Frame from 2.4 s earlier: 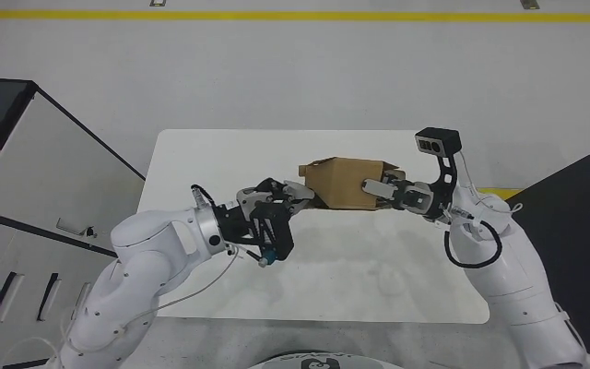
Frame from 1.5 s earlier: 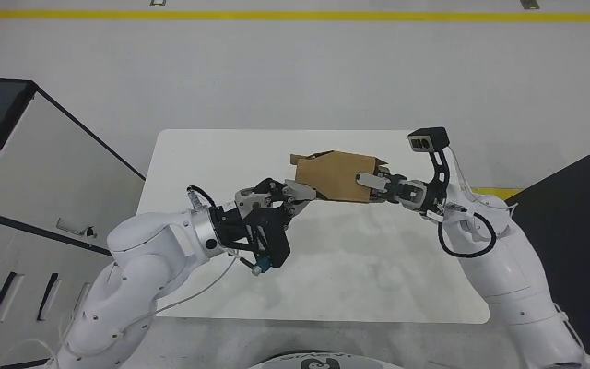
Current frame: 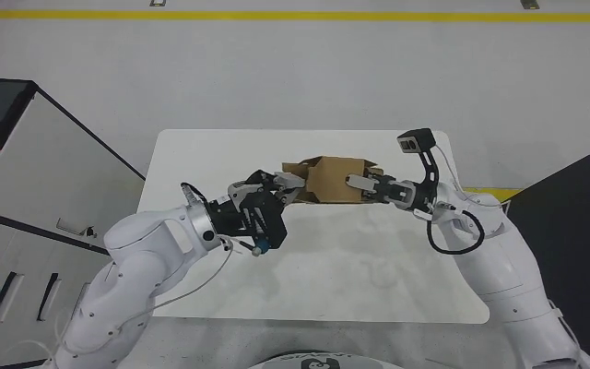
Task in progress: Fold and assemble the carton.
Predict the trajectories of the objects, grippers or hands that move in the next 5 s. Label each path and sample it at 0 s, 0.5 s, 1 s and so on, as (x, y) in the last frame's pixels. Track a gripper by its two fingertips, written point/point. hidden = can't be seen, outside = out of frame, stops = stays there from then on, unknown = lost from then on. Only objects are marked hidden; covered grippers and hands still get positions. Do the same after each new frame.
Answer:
brown cardboard carton: (334, 180) (332, 180) (330, 181) (329, 184) (336, 187) (338, 203) (341, 198) (345, 189) (346, 180) (342, 175) (338, 177)
robot's left gripper: (305, 178)/(305, 178) (318, 186)/(318, 187) (311, 179)/(311, 179) (322, 185)/(323, 185) (306, 174)/(306, 175) (307, 176)/(307, 176) (312, 179)/(312, 180) (305, 173)/(305, 174) (314, 180)/(314, 181) (321, 192)/(321, 192) (333, 202)/(333, 203)
robot's right gripper: (344, 181)/(344, 181) (340, 182)/(340, 182) (337, 183)/(337, 183) (334, 185)/(333, 185) (353, 188)/(352, 188) (351, 208)/(350, 207) (343, 220)/(343, 220) (363, 195)/(362, 195) (358, 188)/(357, 188) (357, 177)/(357, 177) (351, 177)/(351, 177)

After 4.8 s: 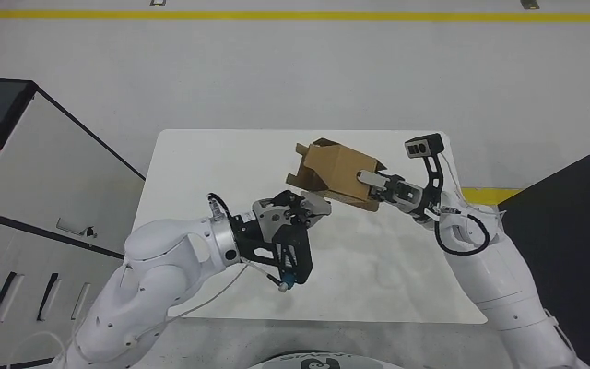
brown cardboard carton: (338, 174) (338, 180) (337, 185) (336, 191) (333, 201) (331, 208) (336, 201) (344, 188) (347, 180) stops
robot's left gripper: (330, 202)/(330, 202) (330, 198)/(330, 199) (306, 179)/(307, 179) (304, 176)/(304, 177) (305, 171)/(305, 172) (309, 173)/(309, 173) (307, 164)/(307, 164) (285, 144)/(285, 145) (285, 145)/(285, 146) (311, 164)/(311, 164) (323, 174)/(323, 175)
robot's right gripper: (354, 177)/(353, 177) (348, 180)/(348, 180) (357, 179)/(356, 179) (355, 197)/(354, 196) (344, 210)/(343, 210) (338, 218)/(338, 218) (344, 210)/(343, 210) (362, 194)/(362, 194) (370, 185)/(369, 185) (365, 178)/(364, 178) (357, 180)/(356, 181)

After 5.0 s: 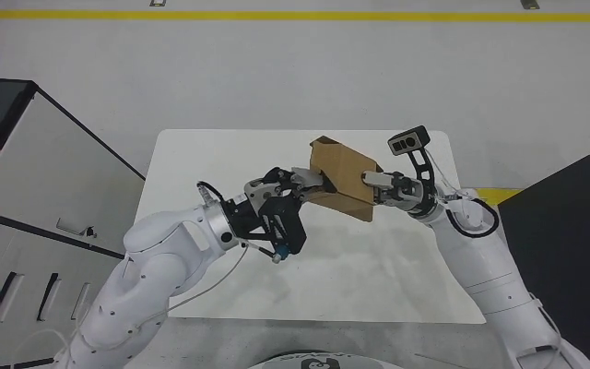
brown cardboard carton: (344, 178) (346, 179) (348, 180) (346, 181) (348, 180) (349, 180) (349, 182) (349, 184) (343, 196) (347, 188) (351, 178)
robot's left gripper: (323, 174)/(323, 175) (320, 175)/(320, 175) (315, 175)/(315, 176) (330, 186)/(330, 187) (314, 169)/(315, 169) (331, 189)/(331, 190) (333, 189)/(333, 189) (321, 184)/(321, 184) (336, 205)/(337, 205) (329, 190)/(329, 191) (317, 179)/(317, 180)
robot's right gripper: (357, 180)/(356, 181) (357, 184)/(357, 184) (361, 184)/(361, 184) (356, 186)/(356, 187) (363, 181)/(363, 181) (358, 185)/(358, 185) (359, 187)/(358, 187) (363, 186)/(362, 187) (357, 195)/(356, 195) (359, 191)/(359, 191) (365, 176)/(364, 176)

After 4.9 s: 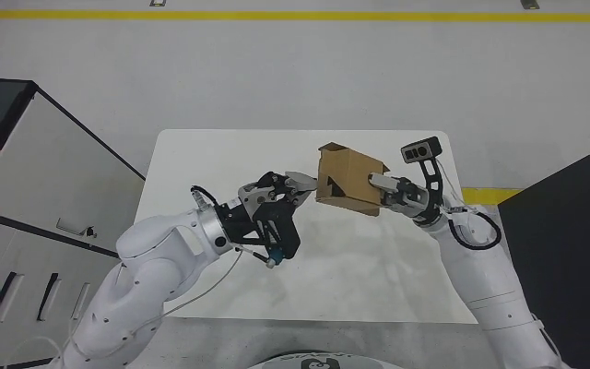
brown cardboard carton: (351, 179) (350, 173) (346, 183) (348, 184) (350, 186) (348, 187) (344, 188) (340, 192) (339, 195) stops
robot's left gripper: (316, 178)/(317, 179) (322, 184)/(322, 185) (328, 192)/(328, 193) (335, 199)/(335, 200) (332, 194)/(332, 195) (331, 192)/(331, 192) (332, 191)/(332, 191) (334, 195)/(335, 196) (331, 193)/(332, 194) (329, 186)/(329, 187) (306, 163)/(306, 163)
robot's right gripper: (364, 181)/(363, 181) (360, 174)/(359, 174) (359, 189)/(359, 189) (358, 193)/(357, 193) (361, 190)/(361, 190) (362, 188)/(362, 188) (358, 191)/(357, 191) (350, 188)/(349, 189) stops

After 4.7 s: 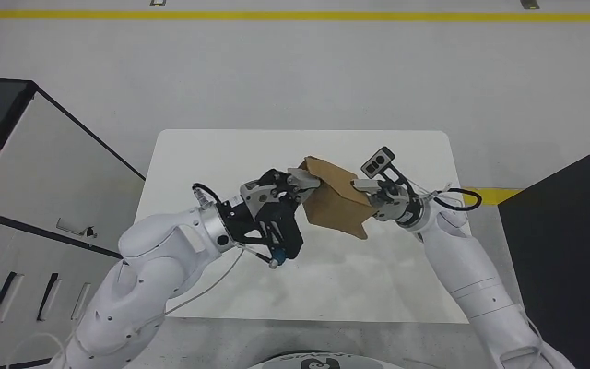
robot's left gripper: (319, 175)/(319, 175) (302, 156)/(303, 157) (314, 163)/(314, 164) (318, 172)/(318, 173) (295, 152)/(296, 152) (316, 172)/(317, 173) (322, 180)/(322, 181) (324, 183)/(324, 183) (314, 168)/(314, 169) (314, 173)/(314, 174) (323, 190)/(323, 190)

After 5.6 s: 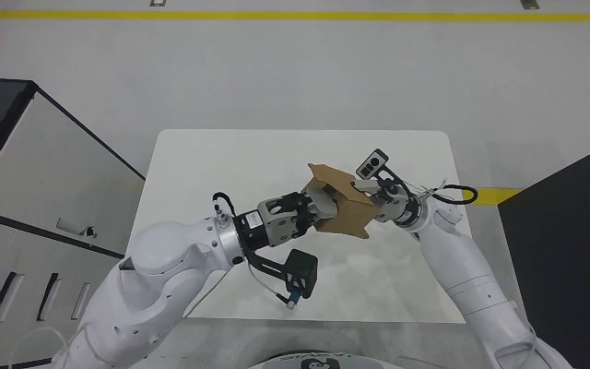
robot's left gripper: (336, 200)/(336, 200) (332, 197)/(332, 198) (335, 197)/(335, 197) (333, 195)/(333, 195) (333, 194)/(333, 195) (335, 194)/(335, 195) (335, 195)/(335, 195) (337, 198)/(337, 198) (325, 189)/(325, 189) (293, 159)/(293, 160) (318, 173)/(318, 173)

